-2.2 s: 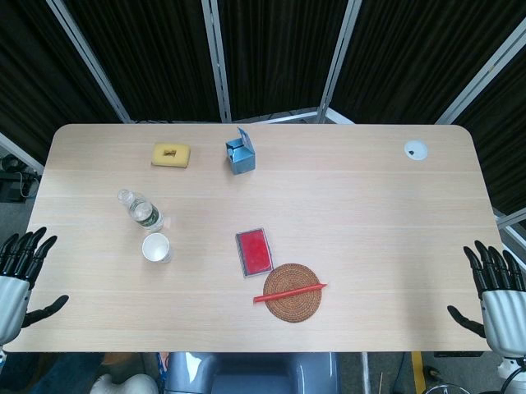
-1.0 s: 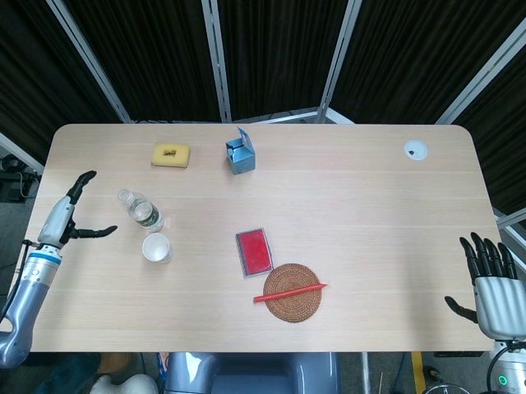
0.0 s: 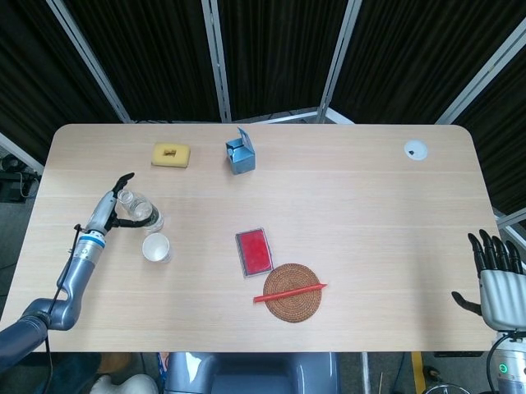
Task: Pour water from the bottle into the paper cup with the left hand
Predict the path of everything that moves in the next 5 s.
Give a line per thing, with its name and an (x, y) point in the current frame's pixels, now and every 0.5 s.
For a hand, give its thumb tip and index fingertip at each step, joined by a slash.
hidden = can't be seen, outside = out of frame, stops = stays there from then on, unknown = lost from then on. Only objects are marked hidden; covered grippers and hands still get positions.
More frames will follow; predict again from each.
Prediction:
clear plastic water bottle: (143, 211) (144, 211) (145, 206) (136, 197) (100, 197) (96, 221) (108, 223) (113, 222) (112, 221) stops
left robot hand: (151, 218)/(134, 173) (158, 216)/(143, 178) (160, 210)/(157, 194) (152, 203)/(151, 192) (115, 210)/(114, 193) (104, 235)/(104, 207) (113, 238)/(121, 209) (117, 237)/(130, 208) stops
right robot hand: (452, 293)/(468, 234) (450, 293)/(465, 235) (451, 293)/(466, 235) (452, 294)/(467, 236) (453, 297)/(468, 239) (456, 297)/(472, 239) (458, 296)/(476, 238) (461, 295)/(480, 237) stops

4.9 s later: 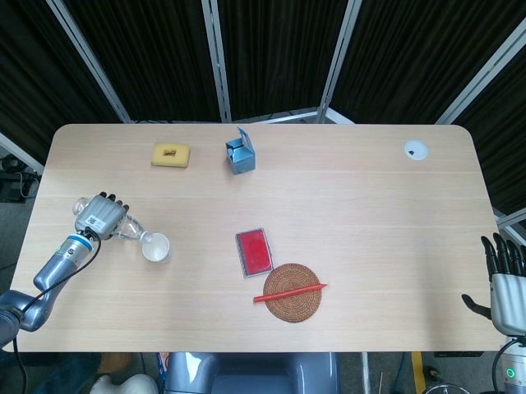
clear plastic water bottle: (109, 220) (109, 219) (107, 218) (106, 217) (108, 219) (113, 218) (127, 208) (144, 194) (156, 196) (163, 203) (166, 207)
left robot hand: (114, 235)/(128, 207) (114, 235)/(129, 206) (111, 234)/(127, 205) (110, 234)/(126, 204) (113, 235)/(128, 205) (119, 234)/(131, 205) (136, 221)/(141, 198) (159, 202)/(158, 189) (171, 203)/(170, 192) (177, 208)/(176, 198) (179, 211)/(179, 201)

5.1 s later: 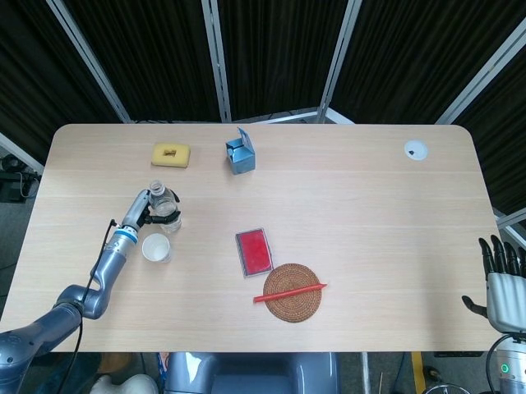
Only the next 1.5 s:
left robot hand: (180, 212)/(179, 201) (180, 221)/(177, 195) (171, 220)/(160, 175) (144, 221)/(131, 167)

